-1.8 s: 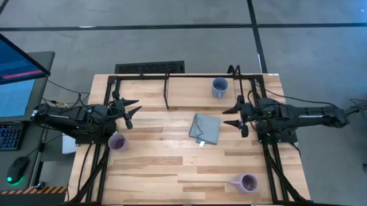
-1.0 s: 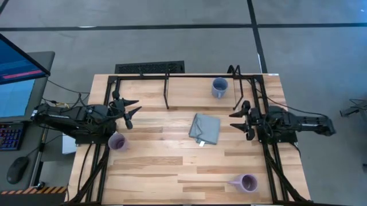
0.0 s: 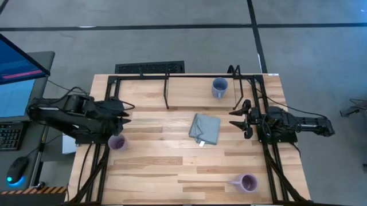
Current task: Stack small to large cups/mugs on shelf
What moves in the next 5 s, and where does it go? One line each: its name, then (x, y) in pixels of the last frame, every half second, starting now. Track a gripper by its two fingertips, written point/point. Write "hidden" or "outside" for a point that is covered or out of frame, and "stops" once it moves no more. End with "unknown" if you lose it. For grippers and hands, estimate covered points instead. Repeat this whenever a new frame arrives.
robot's left gripper: (130, 115)/(131, 120) (122, 127)/(123, 131) (119, 137)/(120, 142) (120, 142)/(121, 148) (121, 146)/(122, 151) (117, 147)/(119, 152) (118, 146)/(120, 151) (117, 145)/(119, 150) (119, 145)/(121, 150) stops

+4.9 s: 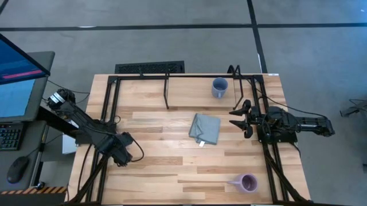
small lilac mug with white tag: hidden hidden hidden (159, 130) (161, 128) (169, 129) stops
robot's left gripper: (120, 147)/(121, 149) (121, 146)/(121, 146) (134, 143)/(134, 143) (155, 136)/(155, 136) (154, 132)/(154, 132) (159, 132)/(159, 132) (162, 132)/(161, 132) (165, 134)/(165, 134) (161, 133)/(161, 133) stops

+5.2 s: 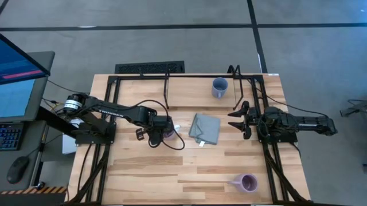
robot's left gripper: (160, 133)/(160, 133) (163, 133)/(163, 133) (163, 133)/(163, 133) (164, 131)/(162, 132) (165, 128)/(163, 129) (165, 124)/(163, 125) (165, 125)/(163, 126) (166, 124)/(161, 127) (167, 126)/(161, 129) (171, 125)/(166, 131) (172, 112)/(168, 121)

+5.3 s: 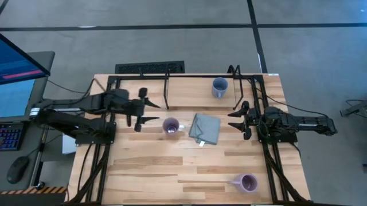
robot's left gripper: (161, 108)/(159, 117) (152, 109)/(152, 117) (148, 110)/(149, 119) (145, 112)/(146, 119) stops
robot's right gripper: (228, 124)/(228, 115) (229, 122)/(229, 113) (223, 122)/(223, 112) (213, 121)/(212, 111) (202, 119)/(199, 109) (193, 120)/(188, 111) (183, 116)/(179, 107) (177, 117)/(173, 108) (174, 121)/(169, 112) (171, 124)/(166, 116) (170, 125)/(165, 118)

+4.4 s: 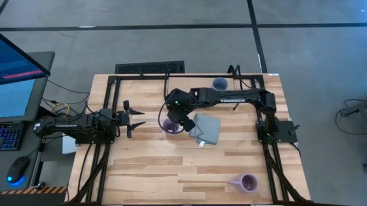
robot's right gripper: (173, 123)/(167, 115) (170, 125)/(165, 118) (169, 124)/(163, 116) (168, 124)/(163, 116) (166, 123)/(162, 115) (167, 122)/(163, 114) (168, 123)/(163, 115) (167, 124)/(163, 116) (167, 125)/(164, 118) (166, 122)/(166, 121) (167, 118)/(167, 117)

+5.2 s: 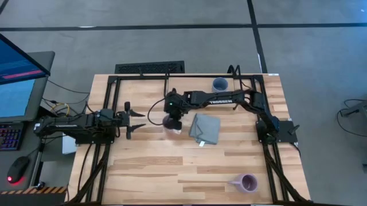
small lilac mug with white tag: (171, 124) (175, 120) (183, 106) (193, 94) (197, 88) (200, 84) (202, 82) (201, 86) stops
robot's right gripper: (170, 117)/(170, 116) (177, 112)/(177, 111) (187, 98)/(188, 98) (198, 85)/(199, 84) (202, 77)/(203, 76) (204, 76)/(204, 76) (205, 74)/(206, 74) (204, 79)/(205, 78) (204, 79)/(205, 79) (205, 81)/(206, 81) (205, 83)/(206, 82)

